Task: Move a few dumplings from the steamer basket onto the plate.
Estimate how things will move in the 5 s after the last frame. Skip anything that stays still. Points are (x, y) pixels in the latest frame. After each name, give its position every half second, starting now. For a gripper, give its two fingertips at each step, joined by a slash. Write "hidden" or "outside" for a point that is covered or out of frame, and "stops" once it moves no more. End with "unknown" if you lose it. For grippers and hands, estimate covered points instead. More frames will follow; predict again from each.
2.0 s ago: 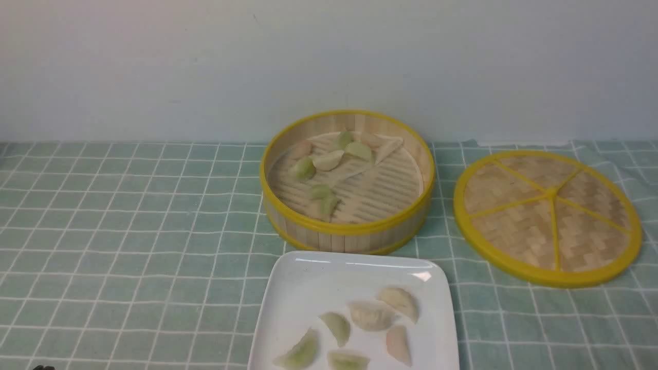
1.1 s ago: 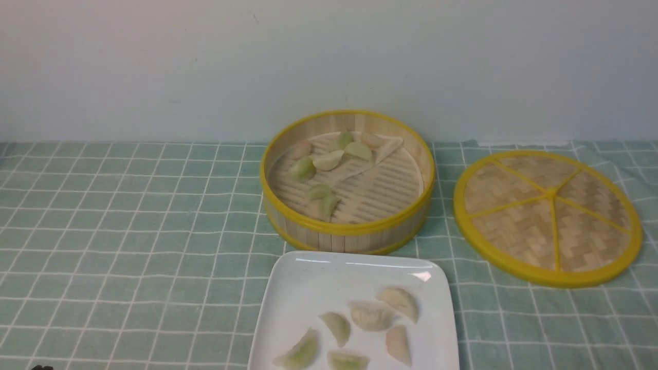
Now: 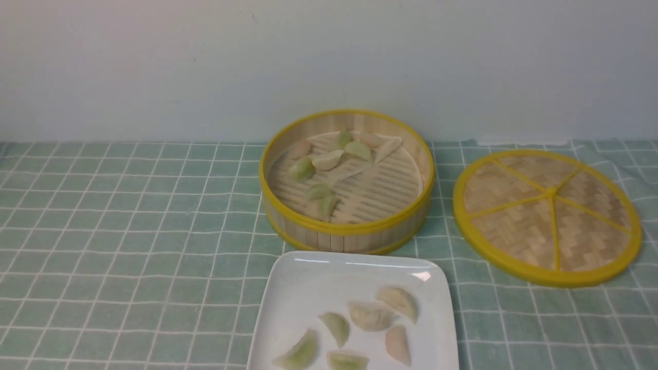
robot's left gripper: outside (84, 217)/(84, 217) (265, 164)/(265, 164) (308, 161)/(327, 173) (321, 177)/(334, 186) (323, 159)/(323, 159) (318, 179)/(328, 185) (318, 182)/(331, 191) (310, 186)/(319, 191) (325, 186)/(336, 191) (330, 276)/(341, 284)

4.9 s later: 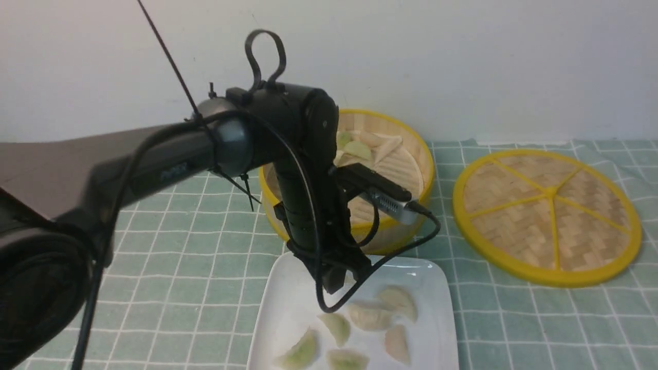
pale green dumpling: (359, 151) (359, 151) (359, 151) (359, 151) (359, 151) (357, 152) (369, 133) (415, 225) (439, 274) hidden hidden
robot's left gripper: (333, 272)/(342, 279) (322, 246)/(341, 260) (247, 132)/(247, 132) (156, 183)/(156, 183) (105, 194)/(105, 194) (90, 189)/(90, 189) (87, 187)/(87, 187) (74, 182)/(74, 182) (77, 188)/(77, 188) (80, 185)/(80, 185) (122, 126)/(122, 126)
robot's right gripper: outside outside (593, 154)/(593, 154) (445, 80)/(445, 80) (373, 141)/(383, 135) (351, 169)/(366, 156) (379, 144)/(388, 137) (439, 135)/(452, 128) (436, 345)/(448, 335) (437, 358)/(466, 341) (653, 179)/(653, 179)

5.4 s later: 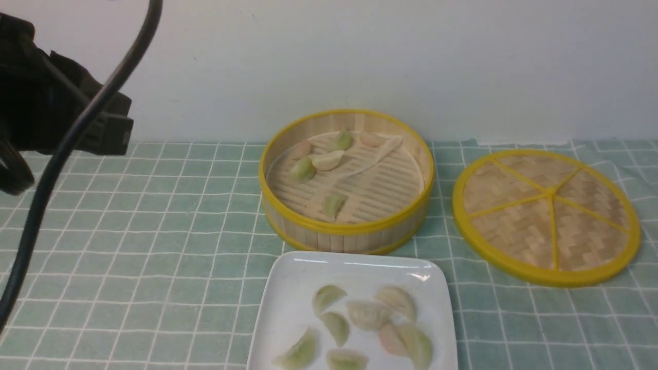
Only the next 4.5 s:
robot's left gripper: (130, 98)/(130, 98) (112, 128)/(112, 128) (16, 163)/(16, 163) (7, 175)/(7, 175) (43, 356)/(43, 356) (52, 369)/(52, 369) stops

